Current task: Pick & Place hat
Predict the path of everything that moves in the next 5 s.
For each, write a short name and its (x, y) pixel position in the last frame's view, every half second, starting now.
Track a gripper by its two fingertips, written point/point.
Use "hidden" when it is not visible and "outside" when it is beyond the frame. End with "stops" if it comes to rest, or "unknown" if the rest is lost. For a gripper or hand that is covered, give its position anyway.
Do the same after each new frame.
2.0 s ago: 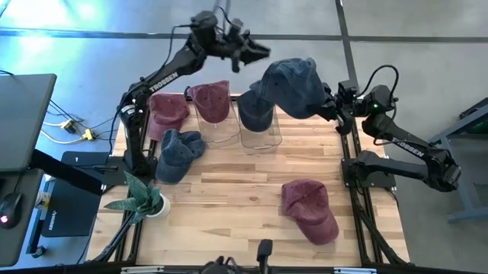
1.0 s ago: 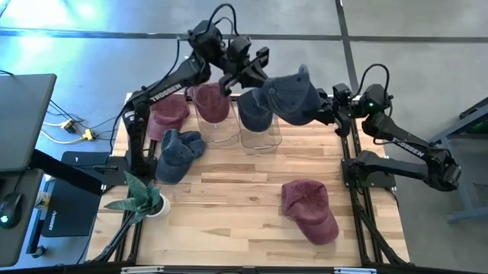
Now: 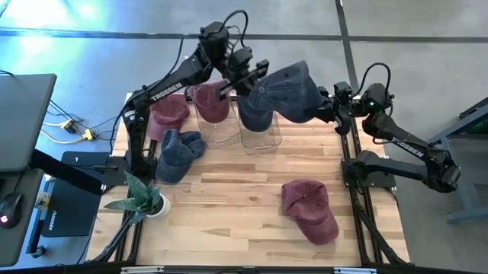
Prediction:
blue baseball cap: (287, 93) (286, 95) (286, 97) (286, 101) (284, 106) (281, 105) (281, 102) (285, 90) (279, 95) stops
robot's left gripper: (264, 99)/(264, 99) (285, 87)/(285, 87) (288, 100)/(288, 100) (277, 87)/(277, 87) (289, 95)/(289, 95) (296, 76)/(296, 76) (276, 53)/(276, 53) (286, 83)/(286, 83) (288, 80)/(288, 80) (276, 67)/(274, 69) (255, 70)/(250, 70)

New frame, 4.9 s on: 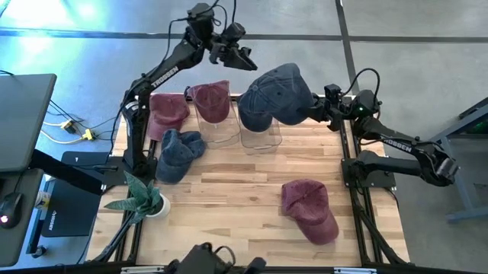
blue baseball cap: (278, 94) (278, 95) (282, 96) (280, 96) (275, 107) (271, 119) (273, 127) (277, 130) (286, 131) (291, 131) (291, 132)
robot's left gripper: (256, 69)/(252, 69) (255, 90)/(250, 88) (273, 97)/(269, 98) (282, 83)/(280, 85) (279, 91)/(279, 91) (281, 107)/(281, 107) (282, 114)/(282, 114) (283, 113)/(283, 113) (284, 111)/(280, 112) (280, 125)/(270, 126) (272, 125)/(272, 126)
robot's right gripper: (297, 109)/(297, 109) (297, 110)/(296, 109) (298, 108)/(298, 108) (297, 110)/(297, 110) (302, 117)/(300, 115) (307, 102)/(301, 94) (294, 110)/(283, 102) (291, 117)/(288, 115) (299, 113)/(299, 113) (312, 114)/(312, 114) (315, 118)/(315, 118)

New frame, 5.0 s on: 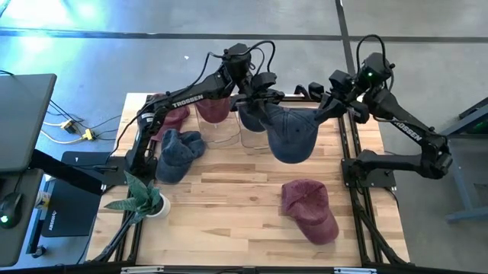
blue baseball cap: (291, 132) (277, 134) (282, 126) (286, 133) (286, 135) (282, 134) (276, 133) (266, 127) (264, 116) (262, 112) (260, 111)
robot's left gripper: (272, 125)/(272, 126) (274, 118)/(274, 118) (276, 110)/(276, 110) (274, 117)/(269, 118) (267, 123)/(266, 123) (266, 123)/(266, 123) (266, 120)/(266, 120) (262, 109)/(262, 109) (261, 102)/(261, 102) (252, 101)/(252, 101) (250, 114)/(250, 114)
robot's right gripper: (315, 118)/(315, 118) (309, 127)/(300, 125) (300, 124)/(297, 123) (304, 126)/(304, 126) (304, 125)/(303, 124) (308, 123)/(301, 122) (300, 123)/(299, 123) (278, 110)/(278, 110) (272, 101)/(272, 100) (267, 101)/(266, 100) (274, 117)/(272, 113)

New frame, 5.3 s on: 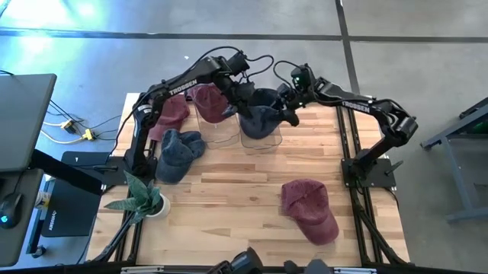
blue baseball cap: (260, 113) (263, 116) (265, 117) (262, 119) (261, 121) (259, 124) stops
robot's left gripper: (251, 118)/(251, 118) (252, 121)/(252, 121) (262, 128)/(258, 135) (257, 137)/(254, 142) (251, 151)/(250, 151) (254, 148)/(249, 152) (258, 146)/(252, 150) (259, 144)/(255, 148) (259, 136)/(255, 144) (244, 129)/(241, 137) (239, 126)/(236, 135)
robot's right gripper: (267, 118)/(266, 112) (267, 127)/(266, 126) (270, 131)/(270, 131) (272, 135)/(271, 134) (275, 155)/(270, 150) (276, 153)/(273, 149) (275, 146)/(274, 145) (276, 146)/(274, 142) (280, 148)/(278, 141) (273, 152)/(270, 145) (270, 146)/(270, 146)

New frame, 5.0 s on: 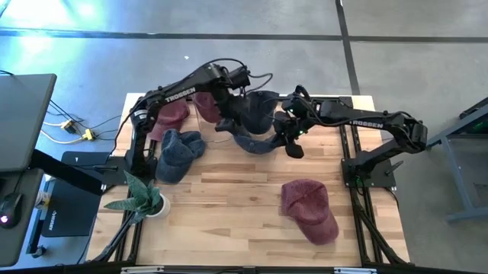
blue baseball cap: (257, 124) (257, 123) (259, 121) (259, 115) stops
robot's left gripper: (239, 126)/(236, 135) (232, 132)/(230, 142) (239, 135)/(238, 137) (245, 121)/(245, 121) (250, 105)/(250, 106) (250, 99)/(251, 102) (250, 91)/(251, 95) (243, 96)/(245, 100) (240, 101)/(242, 105) (238, 98)/(240, 103) (254, 119)/(254, 125)
robot's right gripper: (270, 146)/(270, 146) (274, 143)/(273, 143) (276, 134)/(276, 133) (276, 111)/(276, 111) (276, 103)/(276, 102) (277, 99)/(279, 95) (277, 107)/(278, 103) (266, 130)/(266, 124) (264, 109)/(266, 103) (275, 120)/(278, 116) (304, 166)/(305, 161)

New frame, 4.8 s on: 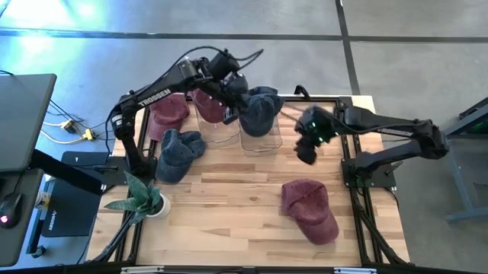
maroon baseball cap: (309, 211) (309, 211) (310, 212) (311, 221) (310, 221) (310, 222) (307, 220) (293, 195) (294, 190) (297, 181) (302, 177)
robot's left gripper: (247, 108)/(248, 114) (260, 135)/(261, 141) (261, 156)/(263, 162) (260, 143)/(262, 149) (271, 163)/(273, 169) (271, 169)/(272, 175) (273, 166)/(274, 172) (270, 160)/(273, 165) (282, 191)/(282, 196) (287, 189)/(287, 194) (273, 190)/(272, 196)
robot's right gripper: (294, 150)/(296, 145) (317, 193)/(317, 186) (318, 195)/(318, 188) (318, 202)/(318, 202) (315, 193)/(316, 190) (307, 200)/(306, 194) (305, 196)/(305, 196) (300, 181)/(300, 181) (303, 179)/(303, 179) (306, 173)/(306, 173) (311, 166)/(311, 166)

